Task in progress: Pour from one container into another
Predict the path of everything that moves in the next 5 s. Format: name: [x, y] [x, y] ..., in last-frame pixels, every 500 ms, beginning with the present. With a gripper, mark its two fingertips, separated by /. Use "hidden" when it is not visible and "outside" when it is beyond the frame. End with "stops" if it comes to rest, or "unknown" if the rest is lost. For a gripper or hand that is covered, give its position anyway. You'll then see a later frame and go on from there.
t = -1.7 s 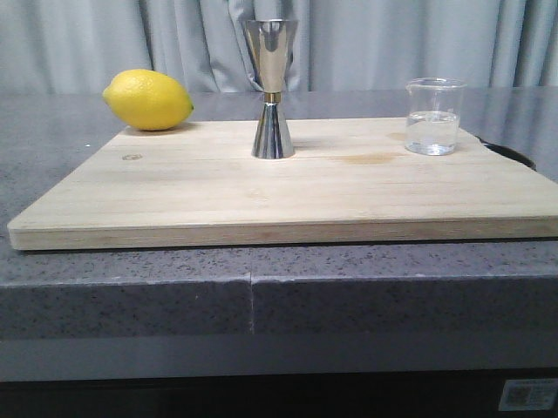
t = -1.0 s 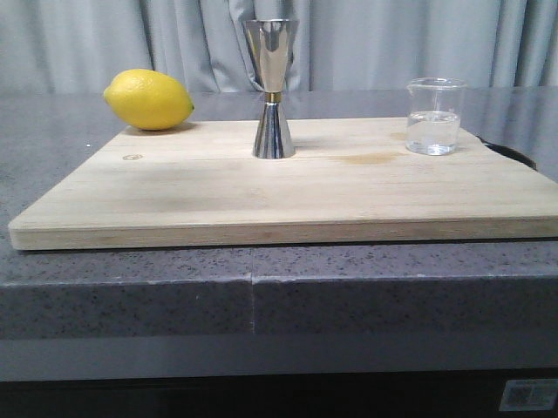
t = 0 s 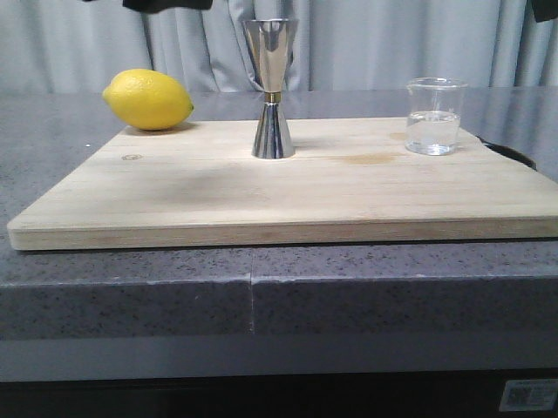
robot's left gripper: outside outside outside [157, 59]/[161, 45] [214, 59]/[217, 53] [245, 90]/[247, 89] [257, 92]/[261, 93] [292, 94]/[296, 97] [293, 93]/[298, 95] [311, 105]/[317, 108] [315, 104]/[318, 104]
robot's right gripper: outside [556, 10]/outside [556, 10]/outside outside outside [547, 37]/outside [546, 34]/outside [544, 31]/outside stops

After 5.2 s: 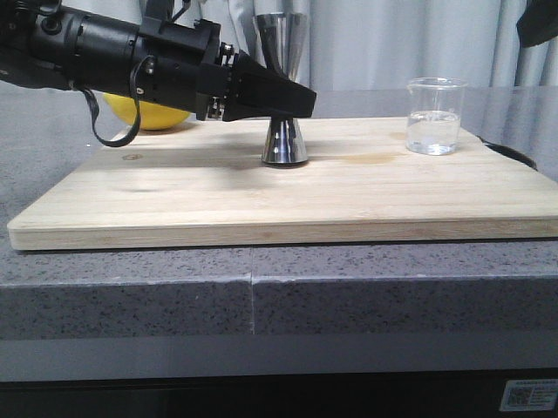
steel double-cone jigger: [283, 88] [282, 90] [282, 88] [282, 87] [284, 75] [284, 70] stops
robot's left gripper: [315, 104]/[318, 104] [315, 109]/[317, 110] [313, 105]/[314, 106] [313, 105]/[314, 106] [315, 95]/[316, 96] [316, 89]/[316, 91] stops
robot's right gripper: [543, 31]/outside [537, 84]/outside [529, 81]/outside [435, 124]/[500, 116] [414, 129]/[475, 119] [436, 119]/[497, 108] [423, 125]/[480, 113] [422, 118]/[471, 108] [420, 119]/[469, 110] [417, 119]/[465, 110] [389, 141]/[433, 132]

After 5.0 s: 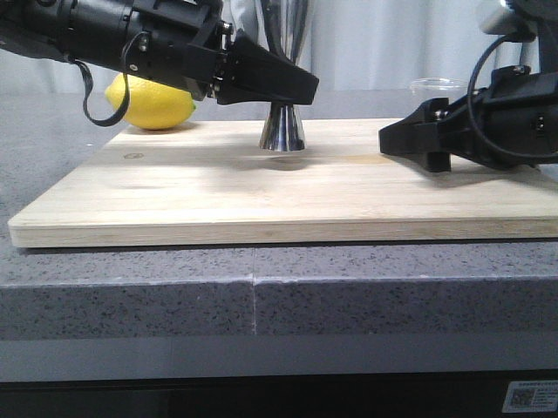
steel double-cone jigger: [284, 70] [284, 70] [284, 70] [284, 70] [284, 70] [285, 70] [285, 72] [284, 75] [284, 76] [293, 78] [295, 78]
small clear glass beaker: [434, 117] [434, 117] [432, 118] [431, 118] [431, 100] [431, 69] [427, 46] [418, 29] hidden hidden hidden
robot's left gripper: [316, 90]/[316, 91] [316, 90]/[316, 91] [316, 90]/[316, 91] [316, 90]/[316, 91] [316, 90]/[317, 91] [316, 89]/[317, 91] [316, 90]/[317, 91] [314, 96]/[315, 97] [314, 97]/[314, 98] [321, 98]/[321, 99] [324, 99]/[324, 100]
robot's right gripper: [389, 141]/[433, 132] [384, 139]/[428, 131] [389, 138]/[424, 131] [392, 136]/[421, 131] [393, 134]/[422, 128] [394, 93]/[424, 84] [391, 62]/[422, 50] [383, 58]/[413, 45] [365, 9]/outside outside [334, 9]/outside

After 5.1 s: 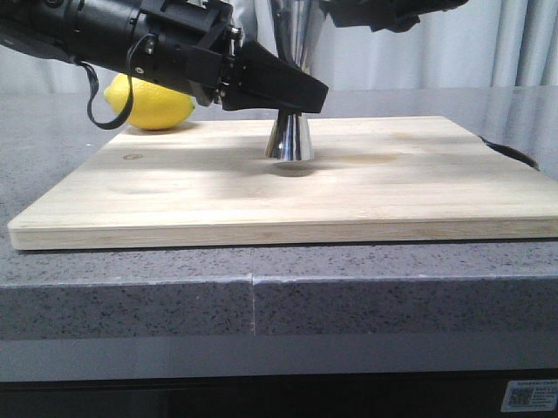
robot's right gripper: [335, 11]/outside [336, 18]/outside [337, 22]/outside [336, 6]/outside [324, 11]/outside [325, 1]/outside [330, 8]/outside [331, 13]/outside [332, 19]/outside [332, 24]/outside [325, 29]/outside

